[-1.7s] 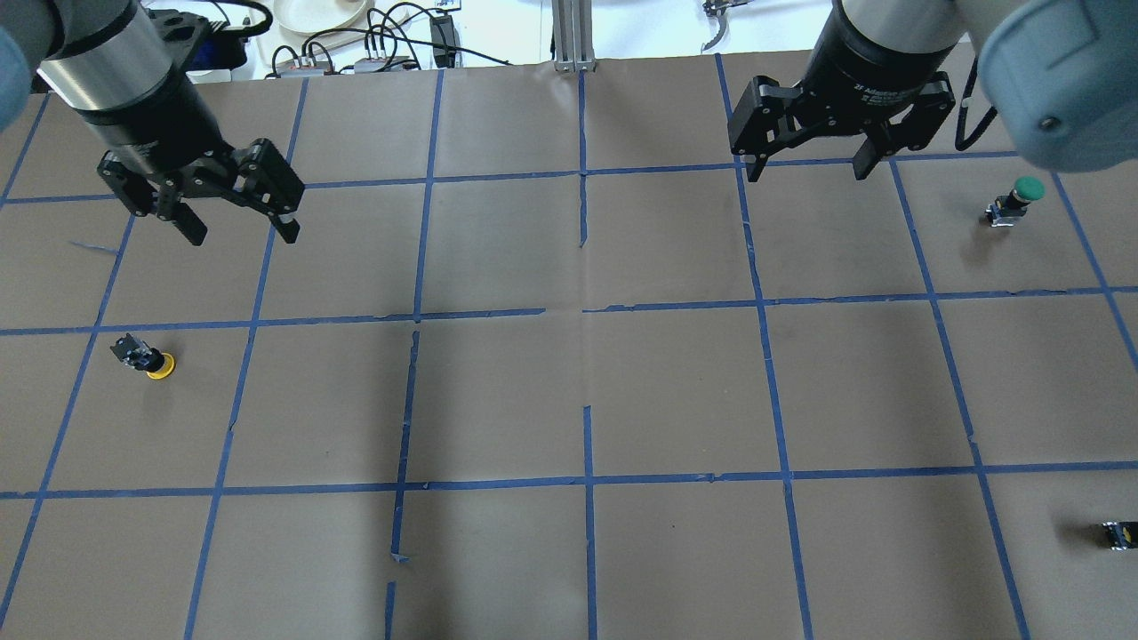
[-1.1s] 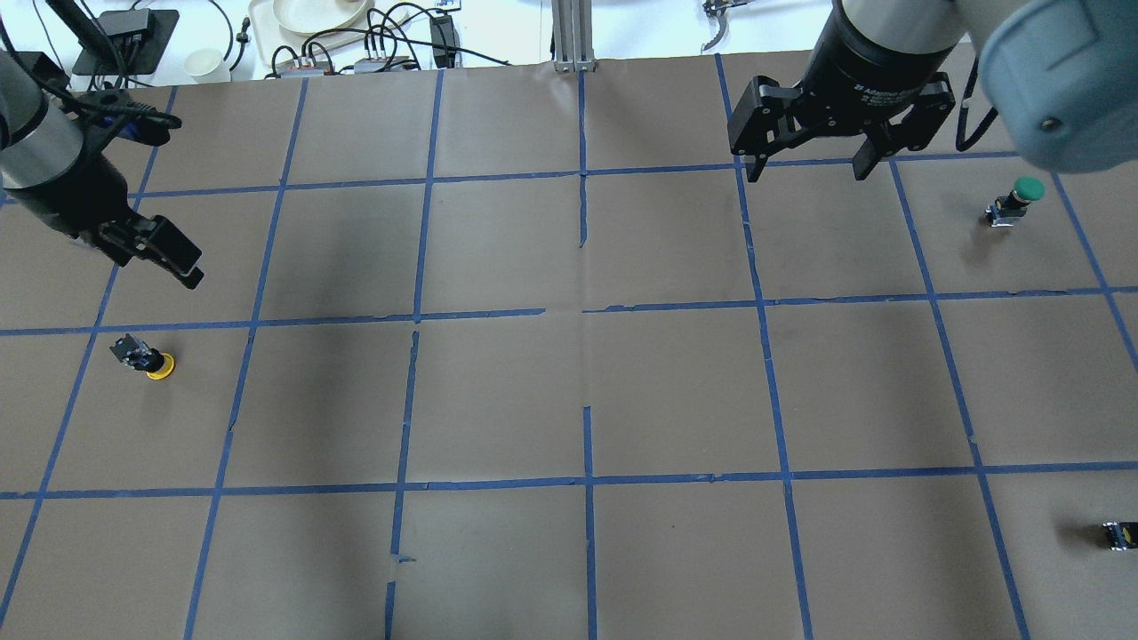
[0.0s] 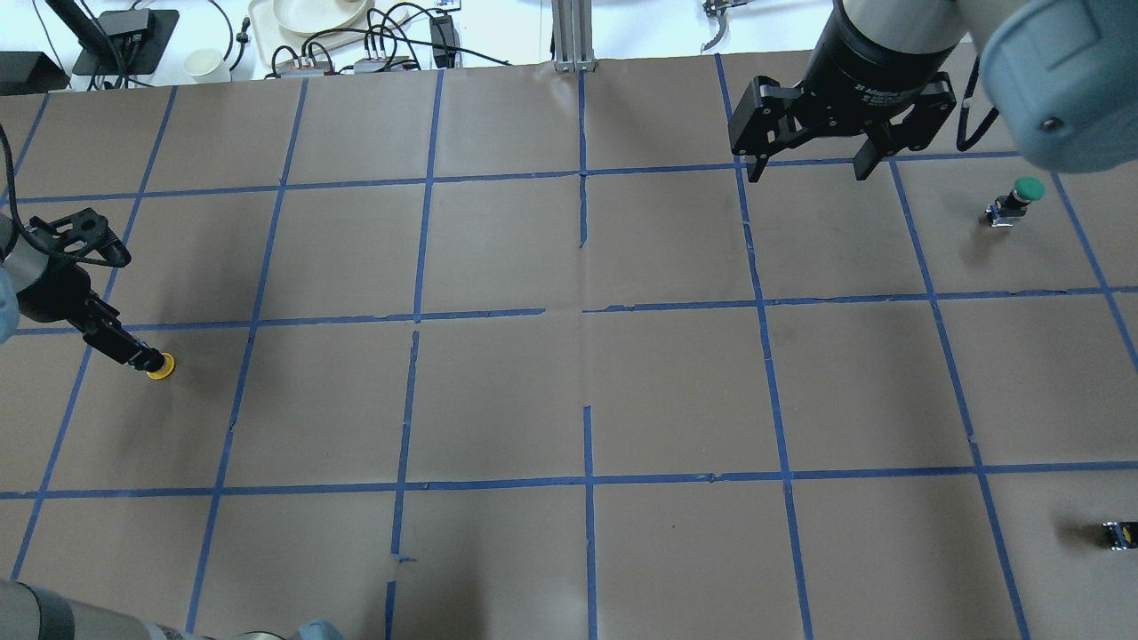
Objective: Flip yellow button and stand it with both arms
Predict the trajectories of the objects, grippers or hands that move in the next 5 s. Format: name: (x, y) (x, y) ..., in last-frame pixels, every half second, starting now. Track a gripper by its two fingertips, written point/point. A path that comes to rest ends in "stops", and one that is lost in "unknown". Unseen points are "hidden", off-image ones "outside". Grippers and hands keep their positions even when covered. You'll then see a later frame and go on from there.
yellow push button: (144, 357) (144, 357) (147, 352) (157, 334) (196, 312) (309, 279) (410, 250) (484, 228) (545, 210) (569, 209) (572, 208)
robot's left gripper: (111, 319)/(143, 356) (120, 329)/(149, 365) (124, 334)/(147, 364) (128, 329)/(140, 346) (171, 296)/(182, 308) (286, 279)/(294, 275) (406, 239)/(407, 222) (490, 223)/(486, 199) (532, 217)/(527, 191) (554, 219)/(550, 192) (556, 218)/(551, 192)
robot's right gripper: (755, 173)/(854, 172) (755, 173)/(854, 172) (755, 173)/(854, 172) (755, 174)/(854, 173) (755, 174)/(854, 173) (758, 171)/(857, 171) (756, 172)/(855, 171) (746, 166)/(842, 180) (811, 154)/(898, 216) (811, 149)/(883, 246) (749, 119)/(792, 223)

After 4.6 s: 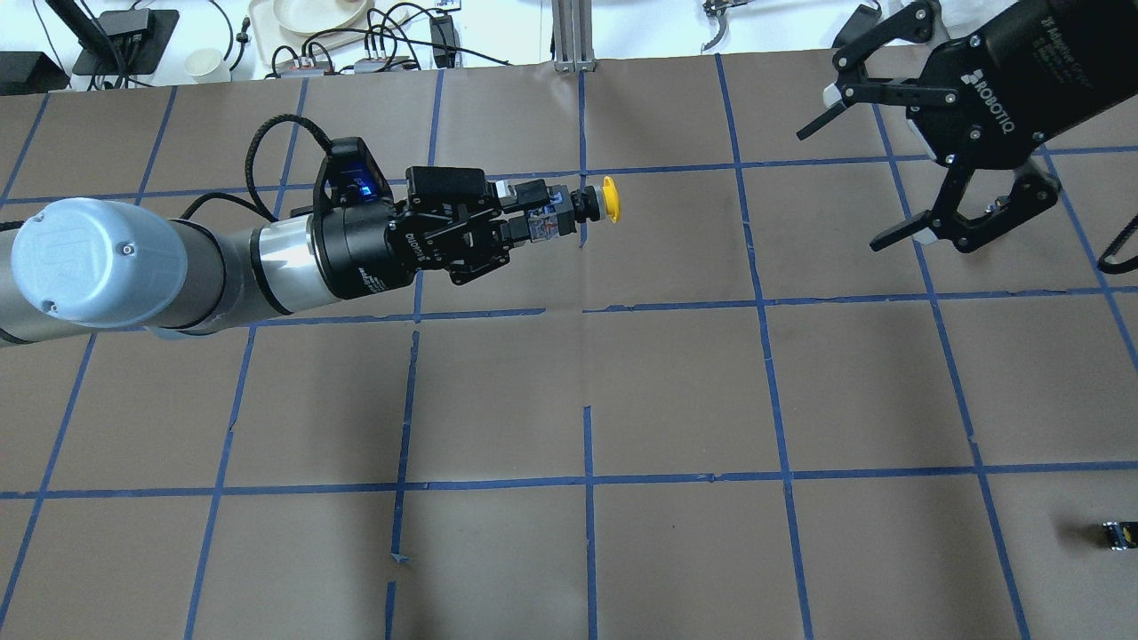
yellow push button: (571, 210) (572, 208) (573, 208) (572, 207) (571, 203) (569, 200) (612, 204) (714, 268) (814, 324) (890, 340) (984, 327)
robot's left gripper: (555, 219)/(550, 193) (556, 218)/(551, 191) (556, 218)/(551, 191) (556, 217)/(551, 190) (555, 216)/(550, 189) (552, 223)/(544, 178) (528, 229)/(518, 162) (492, 236)/(495, 170) (446, 265)/(474, 221) (376, 276)/(428, 251) (334, 256)/(401, 247)
robot's right gripper: (802, 142)/(869, 243) (739, 118)/(781, 221) (625, 147)/(666, 234) (586, 170)/(627, 251) (575, 188)/(595, 229) (575, 185)/(594, 224) (619, 188)/(641, 225) (713, 248)/(748, 269) (808, 314)/(845, 311) (871, 328)/(900, 309) (977, 325)/(993, 299)

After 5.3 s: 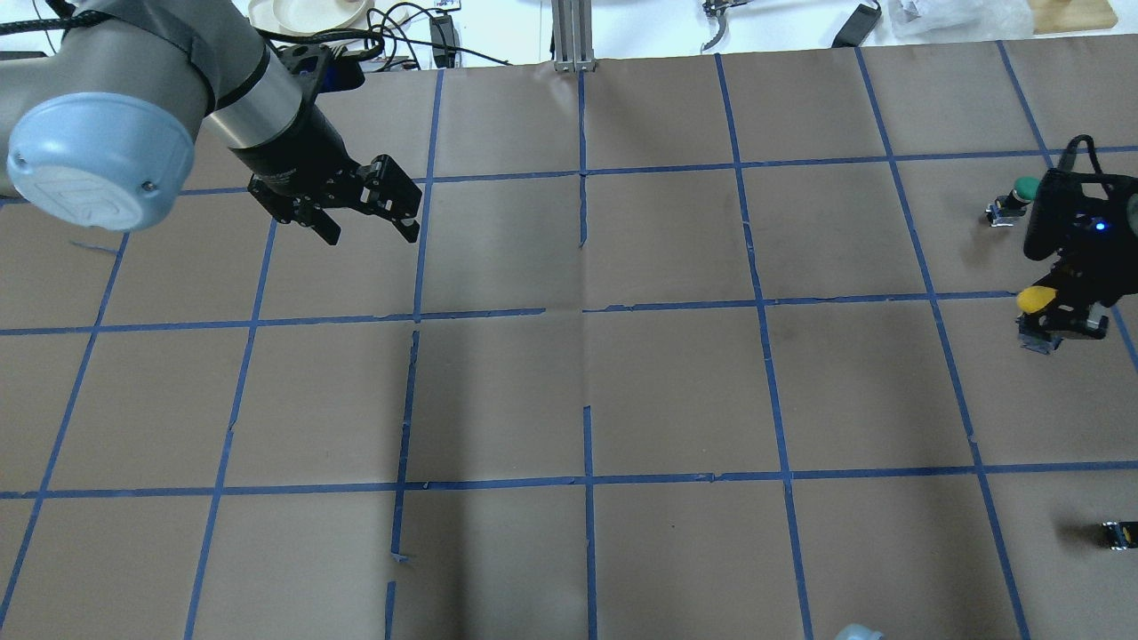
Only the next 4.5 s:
yellow push button: (1038, 320) (1067, 322) (1069, 350) (1068, 359) stops
robot's left gripper: (340, 240)/(412, 237) (335, 220)/(412, 225) (332, 202)/(411, 209) (320, 197)/(400, 203) (322, 197)/(404, 201) (323, 194)/(405, 197) (320, 186)/(403, 189) (318, 185)/(401, 187) (319, 183)/(403, 182) (316, 192)/(401, 190)
robot's right gripper: (1034, 322)/(1041, 293) (1076, 328)/(1067, 296) (1081, 366)/(1068, 335) (1083, 362)/(1071, 332) (1078, 375)/(1064, 339) (1118, 377)/(1095, 309) (1092, 339)/(1067, 270) (957, 292)/(962, 225) (868, 232)/(915, 176) (849, 195)/(944, 180)

